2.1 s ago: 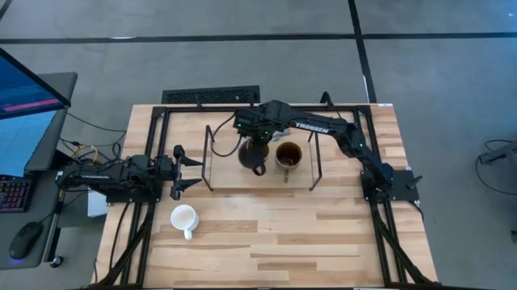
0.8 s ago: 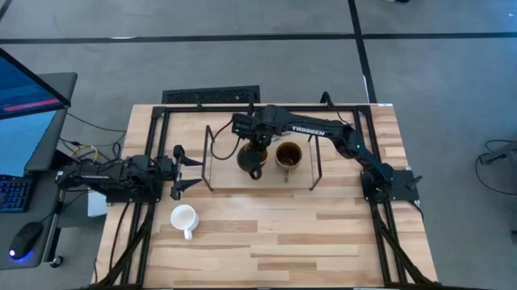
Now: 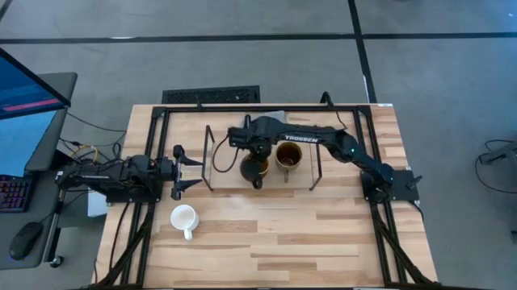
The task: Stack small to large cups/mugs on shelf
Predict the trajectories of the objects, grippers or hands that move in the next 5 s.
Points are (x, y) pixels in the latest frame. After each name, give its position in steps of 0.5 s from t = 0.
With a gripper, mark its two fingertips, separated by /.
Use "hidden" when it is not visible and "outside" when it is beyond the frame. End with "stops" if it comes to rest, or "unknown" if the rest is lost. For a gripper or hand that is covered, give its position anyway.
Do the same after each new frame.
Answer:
robot's right gripper: (260, 157)/(261, 156) (263, 155)/(264, 154) (265, 151)/(265, 150) (264, 153)/(266, 148) (264, 153)/(266, 148) (265, 152)/(266, 148) (263, 152)/(265, 148) (262, 152)/(264, 148) (261, 155)/(264, 148) (260, 156)/(265, 146) (255, 151)/(259, 141)

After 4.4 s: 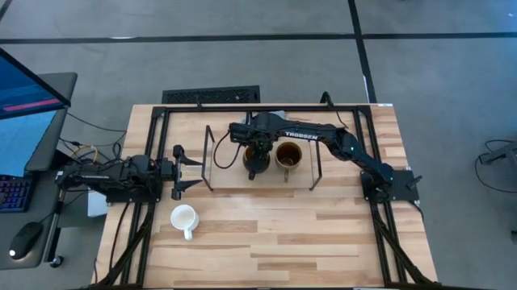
robot's right gripper: (261, 156)/(265, 147) (256, 152)/(261, 143) (240, 147)/(245, 137) (239, 176)/(242, 165) (237, 180)/(240, 170) (244, 179)/(247, 168) (247, 179)/(251, 169) (237, 177)/(240, 167) (248, 142)/(251, 129) (285, 125)/(288, 112) (312, 132)/(317, 121)

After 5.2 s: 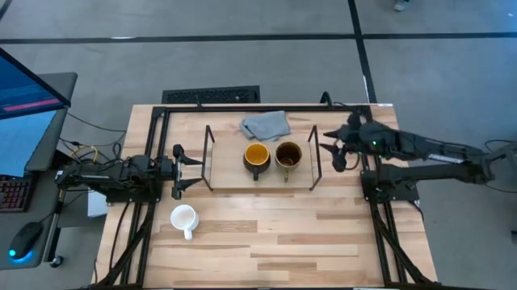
robot's left gripper: (203, 163)/(203, 178) (203, 163)/(203, 178) (203, 163)/(203, 178) (195, 160)/(193, 176) (186, 172)/(181, 186) (181, 179)/(181, 191) (185, 188)/(188, 200) (191, 190)/(193, 202) (187, 186)/(191, 198) (180, 193)/(184, 204) (178, 198)/(181, 207)
robot's right gripper: (319, 144)/(323, 134) (325, 150)/(328, 140) (326, 155)/(329, 145) (325, 155)/(329, 146) (326, 149)/(331, 141) stops

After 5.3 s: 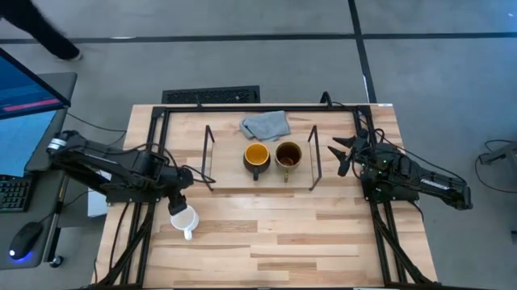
white mug: (185, 220) (185, 220) (185, 220) (187, 216) (197, 201) (207, 186) (213, 162) (218, 144) (222, 147) (223, 154) (226, 160)
robot's left gripper: (182, 197)/(184, 206) (181, 200)/(183, 209) (180, 202)/(181, 211) (181, 204)/(181, 207) (185, 203)/(185, 203) (201, 191)/(201, 191) (207, 146)/(207, 146) (212, 128)/(212, 128) (215, 134)/(215, 134) (221, 147)/(221, 147) (225, 150)/(225, 150)

